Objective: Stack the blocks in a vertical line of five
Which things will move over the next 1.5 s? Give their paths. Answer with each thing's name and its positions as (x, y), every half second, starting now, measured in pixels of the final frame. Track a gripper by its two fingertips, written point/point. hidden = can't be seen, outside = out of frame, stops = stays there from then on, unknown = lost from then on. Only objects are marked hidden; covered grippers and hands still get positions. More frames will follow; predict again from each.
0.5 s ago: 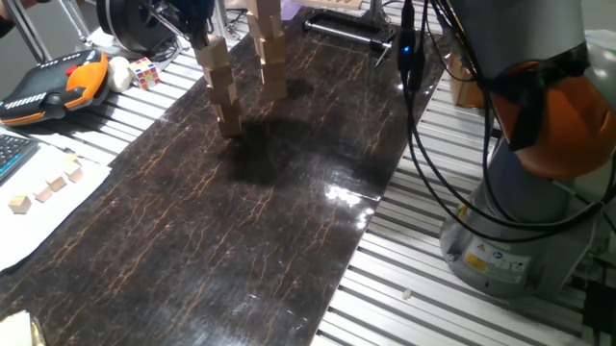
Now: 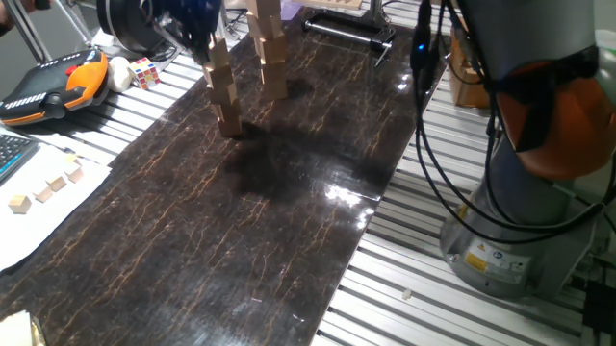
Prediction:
gripper: (204, 60)/(204, 60) (207, 83)/(207, 83) (209, 89)/(209, 89) (209, 93)/(209, 93)

